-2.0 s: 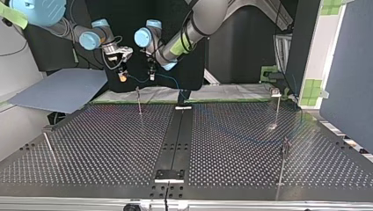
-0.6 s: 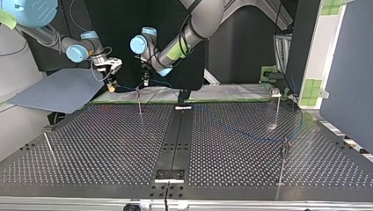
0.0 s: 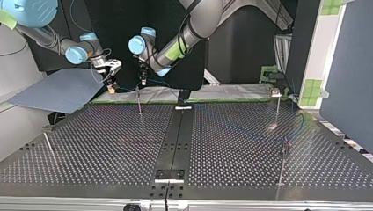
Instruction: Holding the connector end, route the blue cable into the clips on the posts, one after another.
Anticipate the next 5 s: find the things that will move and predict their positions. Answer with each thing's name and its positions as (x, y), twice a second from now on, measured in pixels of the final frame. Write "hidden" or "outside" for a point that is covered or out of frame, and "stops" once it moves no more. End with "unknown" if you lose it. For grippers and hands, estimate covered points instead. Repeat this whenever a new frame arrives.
robot's left gripper: (143, 83) (141, 81) (139, 85) (143, 87) (140, 86) (142, 89) (144, 95) (149, 99) (147, 97) (145, 104) (148, 104)
robot's right gripper: (114, 88) (112, 88) (112, 88) (112, 88) (111, 88) (110, 88) (109, 90) (108, 92) (109, 95) (107, 98) (109, 97)

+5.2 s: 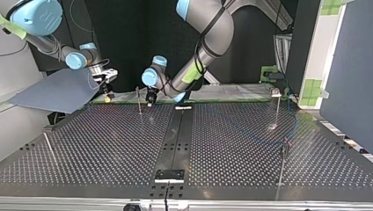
robot's left gripper: (149, 104) (150, 104) (152, 100) (149, 95) (146, 97) (144, 96) (141, 94) (145, 85) (143, 83) (141, 83) (139, 80)

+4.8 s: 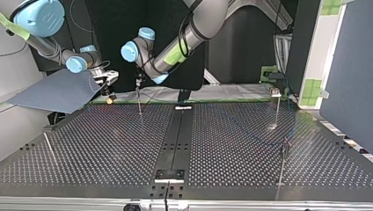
robot's left gripper: (140, 81) (136, 81) (141, 96) (155, 106) (158, 105) (163, 103) (168, 99) (178, 89) (188, 78) (199, 62) (201, 55)
robot's right gripper: (112, 99) (112, 99) (113, 98) (115, 98) (116, 98) (113, 97) (108, 93) (103, 97) (103, 102) (105, 103) (107, 103)

